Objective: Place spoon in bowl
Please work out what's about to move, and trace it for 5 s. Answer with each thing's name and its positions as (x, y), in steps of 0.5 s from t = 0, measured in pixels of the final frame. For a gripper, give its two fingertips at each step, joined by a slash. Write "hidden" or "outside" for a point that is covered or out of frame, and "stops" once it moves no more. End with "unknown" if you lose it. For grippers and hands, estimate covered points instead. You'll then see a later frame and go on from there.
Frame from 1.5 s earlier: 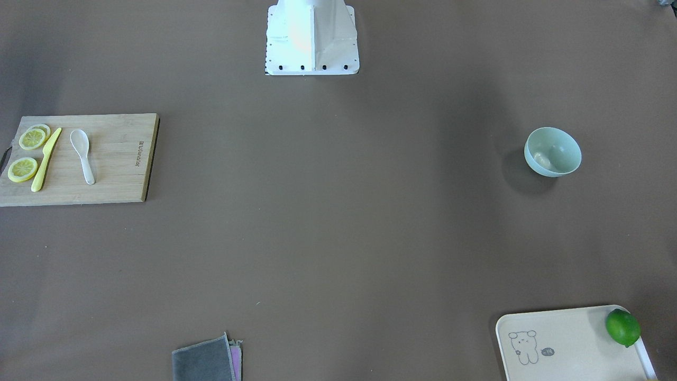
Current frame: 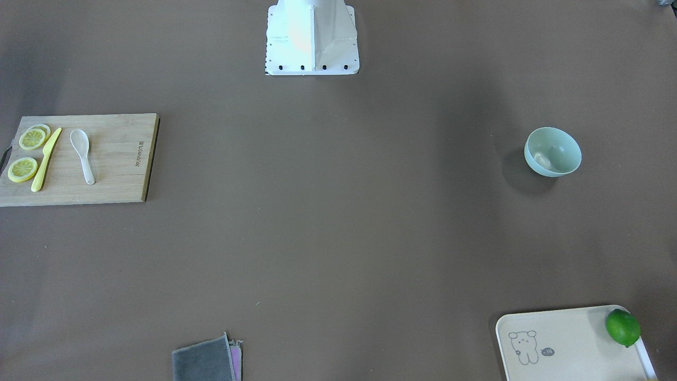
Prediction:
robot's left gripper: outside outside outside outside outside outside outside outside/(672, 125) (655, 157)/(619, 149) (625, 164)/(592, 156) (596, 165)/(566, 154)

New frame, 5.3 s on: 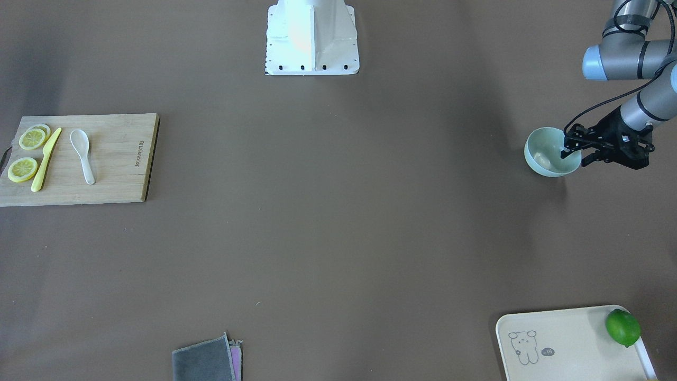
pale green bowl: (553, 152) (524, 158) (491, 164) (373, 165) (346, 157) (326, 149) (306, 140) stops
white spoon: (83, 153) (83, 153) (83, 153) (83, 153) (83, 153) (83, 153) (83, 153) (83, 153) (84, 155) (98, 160) (169, 151)
robot's left gripper: (584, 164)/(562, 155) (567, 163)/(565, 162) (514, 171)/(513, 171) (400, 171)/(398, 170) (348, 152)/(347, 151) (336, 144)/(334, 144) (332, 141)/(330, 141) (329, 139)/(328, 139) (330, 140)/(328, 140) (344, 138)/(321, 137) (389, 134)/(354, 129)
robot's right gripper: outside outside (0, 140)/outside (75, 149)/(36, 158) (102, 149)/(66, 158) (110, 148)/(77, 158) (108, 157)/(77, 167) (98, 161)/(82, 167) (91, 163)/(84, 166) (105, 170)/(98, 172) (176, 167)/(169, 168)

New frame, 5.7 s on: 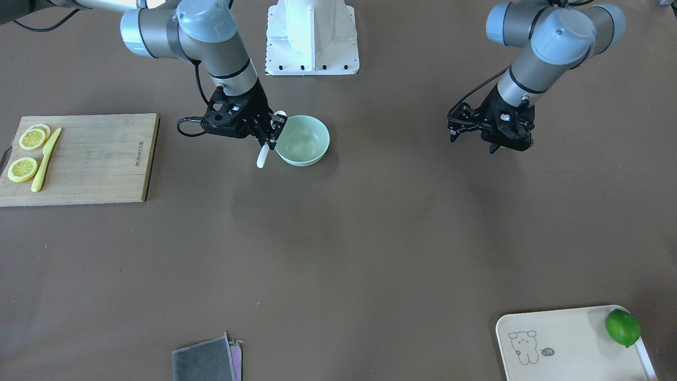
white spoon: (271, 137) (285, 141) (292, 146) stops
robot's left gripper: (488, 151)/(452, 140) (495, 154)/(459, 143) (499, 158)/(463, 148) (536, 166)/(498, 155) (618, 159)/(578, 146) outside/(650, 126) outside/(664, 120) stops
robot's right gripper: (274, 148)/(267, 147) (290, 149)/(284, 147) (293, 154)/(267, 148) (229, 161)/(192, 157) (120, 154)/(77, 154) (37, 142)/outside outside outside outside stops

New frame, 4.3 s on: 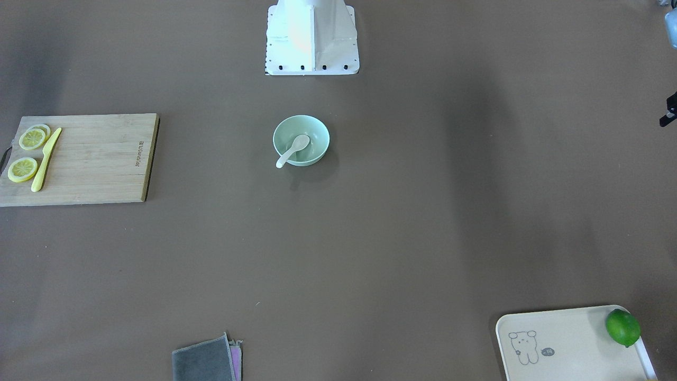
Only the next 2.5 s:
robot's left gripper: outside/(663, 124) outside/(663, 124) outside/(663, 125) outside/(661, 131) outside/(660, 141) outside/(657, 134)

